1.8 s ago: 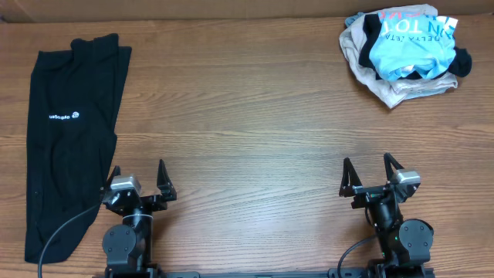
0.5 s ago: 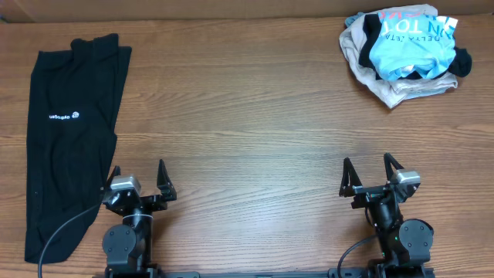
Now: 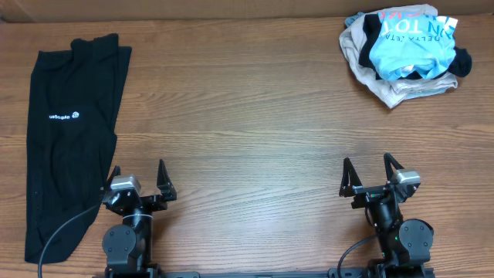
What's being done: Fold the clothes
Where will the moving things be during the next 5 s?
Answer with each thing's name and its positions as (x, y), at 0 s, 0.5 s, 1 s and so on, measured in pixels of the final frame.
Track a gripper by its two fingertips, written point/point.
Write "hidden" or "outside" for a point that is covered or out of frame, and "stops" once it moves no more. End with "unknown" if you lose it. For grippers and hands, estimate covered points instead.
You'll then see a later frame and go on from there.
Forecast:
black t-shirt: (73, 141) (73, 141) (73, 141) (73, 141) (73, 141) (73, 141) (73, 141) (73, 141) (73, 141) (108, 113) (180, 120)
robot's left gripper: (119, 168)/(159, 161) (119, 167)/(160, 161) (137, 163)/(179, 167) (126, 144)/(172, 149) (124, 113)/(168, 115) (116, 115)/(156, 109) (87, 132)/(116, 118) (84, 132)/(107, 121) (98, 127)/(98, 127) (168, 92)/(168, 92) (267, 124)/(267, 124)
robot's right gripper: (347, 159)/(385, 155) (350, 158)/(388, 155) (337, 163)/(374, 151) (343, 156)/(381, 141) (320, 104)/(351, 100) (289, 103)/(304, 101) (248, 124)/(267, 118) (247, 125)/(267, 118) (248, 124)/(267, 118) (282, 107)/(301, 107) (344, 94)/(364, 100)

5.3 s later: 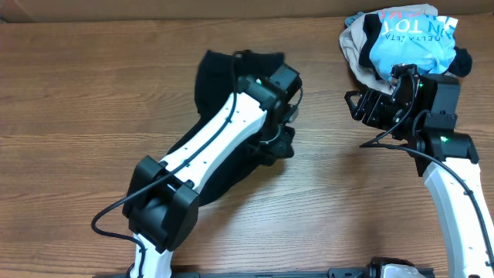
black t-shirt: (228, 130) (229, 128) (226, 128) (227, 128) (228, 128) (227, 128) (226, 127) (226, 127) (220, 118) (223, 122) (233, 134)
robot's left gripper: (274, 154)/(274, 154) (222, 114)/(222, 114) (219, 91)/(219, 91) (221, 85)/(221, 85) (212, 87)/(212, 87) (205, 85)/(205, 85) (202, 85)/(202, 85) (202, 85)/(202, 85) (183, 74)/(183, 74) (129, 29)/(129, 29) (150, 61)/(151, 61)
robot's right gripper: (347, 96)/(366, 102) (323, 81)/(343, 83) (285, 79)/(298, 83) (266, 110)/(270, 112) (287, 141)/(290, 143) (295, 133)/(305, 137) (281, 76)/(300, 88) (280, 77)/(288, 84) (309, 85)/(309, 85) (351, 56)/(351, 57) (361, 115)/(361, 115)

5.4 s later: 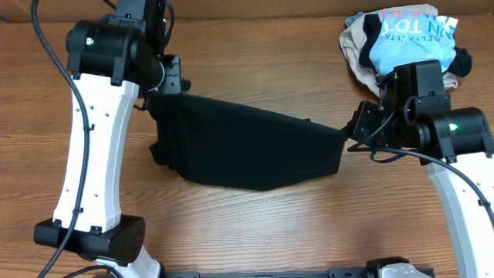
black t-shirt: (241, 144) (241, 144) (238, 147) (235, 149) (223, 104) (149, 91) (152, 98) (214, 96) (231, 107) (227, 109) (222, 108)
robot's left gripper: (161, 85)/(161, 85) (163, 85)/(163, 85) (161, 94)/(161, 94) (142, 104)/(142, 104) (112, 30)/(112, 30) (88, 36)/(88, 36) (130, 17)/(130, 17) (235, 34)/(235, 34) (210, 38)/(210, 38) (193, 40)/(194, 40) (175, 39)/(176, 39)
robot's right gripper: (350, 127)/(350, 128) (348, 130)/(348, 130) (352, 134)/(352, 134) (363, 147)/(363, 147) (359, 55)/(360, 55) (365, 48)/(367, 48) (342, 83)/(350, 84) (326, 85)/(349, 90) (307, 102)/(328, 109) (268, 123)/(288, 130) (253, 133)/(272, 142)

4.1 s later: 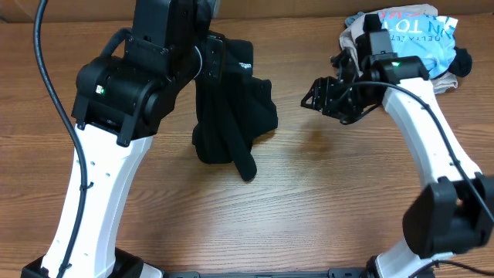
black t-shirt: (232, 110) (226, 109) (222, 108) (220, 108) (218, 108) (218, 108) (218, 105) (242, 100) (266, 108) (289, 134) (289, 135)
robot's left gripper: (205, 39)/(205, 39) (186, 40)/(186, 40) (174, 39)/(175, 39) (169, 38)/(169, 39) (165, 38)/(165, 38) (165, 39)/(165, 39) (160, 36)/(160, 36) (154, 36)/(154, 36) (150, 46)/(161, 46) (169, 65)/(193, 67) (212, 78)/(243, 84)
robot's right gripper: (302, 106)/(322, 113) (266, 129)/(285, 136) (245, 137)/(265, 145) (243, 150)/(244, 150) (241, 141)/(258, 148) (241, 146)/(242, 147) (283, 115)/(283, 115) (374, 73)/(375, 73) (413, 93)/(413, 93) (416, 100)/(416, 100) (410, 107)/(410, 107)

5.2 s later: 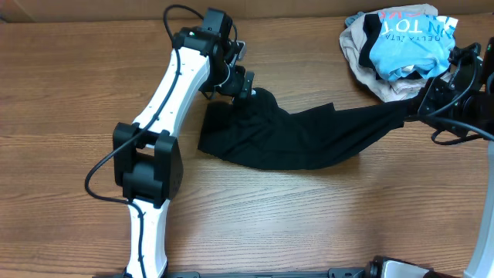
black t-shirt: (289, 135) (289, 135) (289, 135) (289, 135) (290, 126) (279, 86) (228, 62) (242, 115) (243, 126) (230, 98) (228, 103)
robot's left gripper: (220, 89)/(249, 93) (223, 92)/(253, 93) (231, 98)/(249, 95) (238, 105)/(247, 103) (222, 82)/(222, 82) (164, 4)/(164, 3) outside outside (89, 15)/(89, 15) (139, 32)/(139, 32) (146, 47)/(146, 47)
robot's right gripper: (410, 105)/(411, 105) (411, 104)/(411, 104) (411, 104)/(411, 104) (411, 104)/(411, 104) (418, 82)/(418, 83) (425, 58)/(425, 58) (465, 61)/(466, 61) (477, 121)/(478, 121) (402, 59)/(402, 59) (351, 51)/(355, 52) (337, 52)/(352, 55)

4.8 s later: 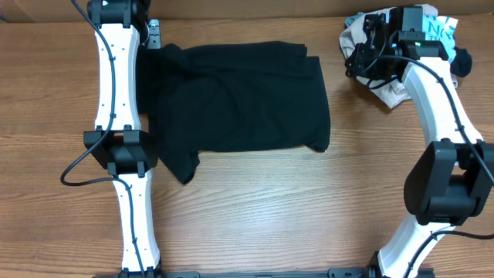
robot's left gripper: (141, 46)/(141, 46) (149, 50)/(150, 50) (150, 53)/(151, 53) (151, 53)/(151, 53) (150, 50)/(151, 50) (149, 54)/(149, 54) (141, 65)/(141, 65) (144, 76)/(145, 76) (144, 69)/(144, 69) (137, 33)/(137, 33) (136, 37)/(136, 37)
robot's right gripper: (347, 64)/(354, 66) (309, 42)/(326, 43) (300, 61)/(315, 62) (304, 64)/(309, 65) (308, 55)/(308, 55) (327, 52)/(327, 52) (342, 73)/(342, 73) (337, 95)/(337, 95) (332, 86)/(332, 86) (333, 40)/(333, 40) (334, 50)/(334, 50)

